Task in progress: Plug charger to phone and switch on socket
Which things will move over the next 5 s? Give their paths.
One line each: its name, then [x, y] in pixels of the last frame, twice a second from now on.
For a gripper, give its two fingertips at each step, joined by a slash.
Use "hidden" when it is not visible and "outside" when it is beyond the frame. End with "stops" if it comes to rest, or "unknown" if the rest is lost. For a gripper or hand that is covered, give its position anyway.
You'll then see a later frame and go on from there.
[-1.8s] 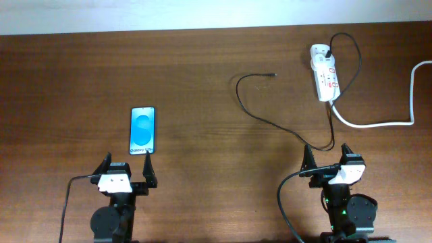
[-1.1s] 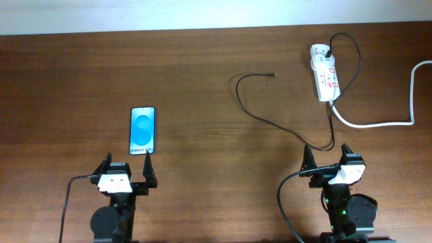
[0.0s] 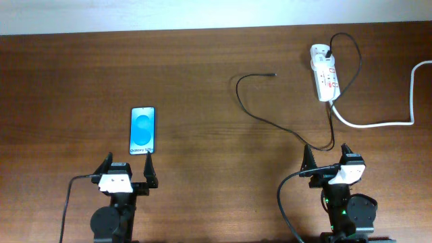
robot's left gripper: [112, 154]/[148, 153] [114, 158]/[151, 158] [111, 162]/[149, 164] [118, 155]/[154, 157] [116, 131]/[152, 132] [116, 126]/[151, 127] [121, 120]/[154, 120] [128, 121]/[158, 122] [132, 123]/[160, 124] [128, 123]/[158, 123] [128, 121]/[157, 121]

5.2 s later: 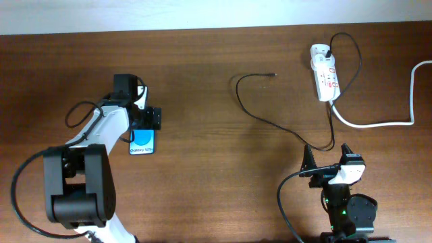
robot's left gripper: [127, 121]/[156, 122] [125, 123]/[154, 122] [126, 125]/[155, 124] [128, 123]/[157, 122] [128, 127]/[157, 127] [129, 132]/[158, 132] [130, 131]/[158, 131] [130, 129]/[158, 129] [130, 129]/[158, 130] [129, 126]/[157, 127] [129, 131]/[157, 132]

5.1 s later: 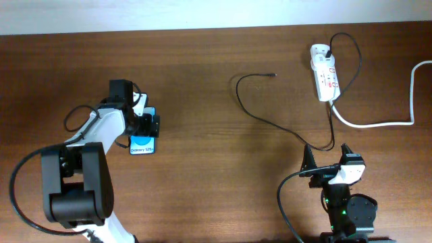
blue-screen smartphone: [142, 130] [144, 131] [146, 133] [150, 134] [165, 134] [180, 135] [197, 141] [216, 151] [217, 149] [215, 142] [215, 140]
robot's left gripper: [129, 131]/[157, 133] [132, 132]/[154, 133] [134, 135]/[156, 135] [140, 139]/[161, 135] [154, 134]/[175, 130] [172, 137]/[190, 129] [196, 145]/[215, 139] [211, 153]/[231, 148] [210, 151]/[231, 146] [208, 146]/[227, 135] [208, 146]/[226, 133]

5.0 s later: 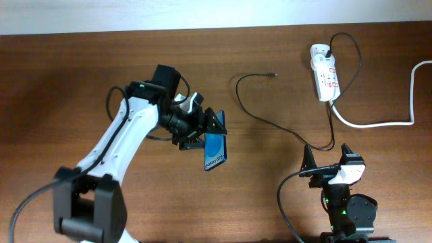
blue-screen smartphone: [215, 140] [214, 138] [215, 136] [211, 133] [204, 131] [198, 128] [181, 134] [163, 139] [163, 138] [170, 124] [186, 121]
robot's left gripper: [207, 145]/[226, 133] [205, 144]/[222, 129] [208, 144]/[223, 127] [209, 141]/[224, 125] [200, 136]/[215, 119] [193, 134]/[210, 121] [158, 143]/[182, 134] [150, 143]/[176, 135] [151, 144]/[175, 132] [158, 131]/[180, 116] [174, 128]/[196, 112]
robot's right gripper: [307, 146]/[341, 145] [307, 146]/[341, 145] [307, 146]/[341, 145] [307, 146]/[341, 145] [307, 146]/[341, 145] [307, 146]/[341, 145] [307, 146]/[341, 145] [307, 146]/[341, 145] [287, 154]/[309, 148] [276, 167]/[286, 161] [269, 173]/[273, 164]

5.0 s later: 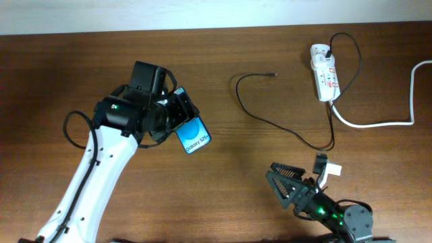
blue-screen smartphone: [187, 121] [189, 120] [190, 117] [191, 111] stops
robot's left gripper: [175, 127]/[196, 112] [177, 127]/[198, 111] [178, 124]/[199, 107] [180, 117]/[197, 97] stops
robot's right gripper: [268, 173]/[272, 165] [254, 168]/[264, 164] [231, 139]/[248, 135] [215, 133]/[232, 127] [202, 126]/[216, 117] [200, 122]/[211, 114] [198, 118]/[208, 112] [195, 114]/[204, 110] [191, 118]/[198, 114] stops

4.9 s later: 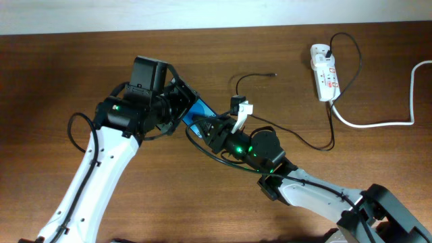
blue-screen smartphone: [191, 109] [190, 109] [190, 109] [184, 111] [198, 117] [196, 123] [194, 129] [193, 134] [193, 132] [192, 123] [192, 113]
robot's left gripper: [181, 117]/[197, 95] [180, 117]/[196, 96] [178, 118]/[196, 95] [177, 122]/[198, 95] [166, 125]/[198, 111] [131, 147]/[168, 134] [131, 162]/[164, 139] [158, 160]/[177, 125] [136, 191]/[160, 156] [113, 196]/[133, 158] [157, 152]/[170, 116]
robot's right gripper: [193, 117]/[197, 115] [195, 116]/[196, 116] [194, 116]/[195, 116] [192, 119]/[192, 119] [202, 123]/[202, 123] [198, 138]/[198, 139] [205, 138]/[205, 139] [205, 137]/[205, 137] [205, 137]/[205, 137] [210, 122]/[210, 122] [203, 118]/[203, 119]

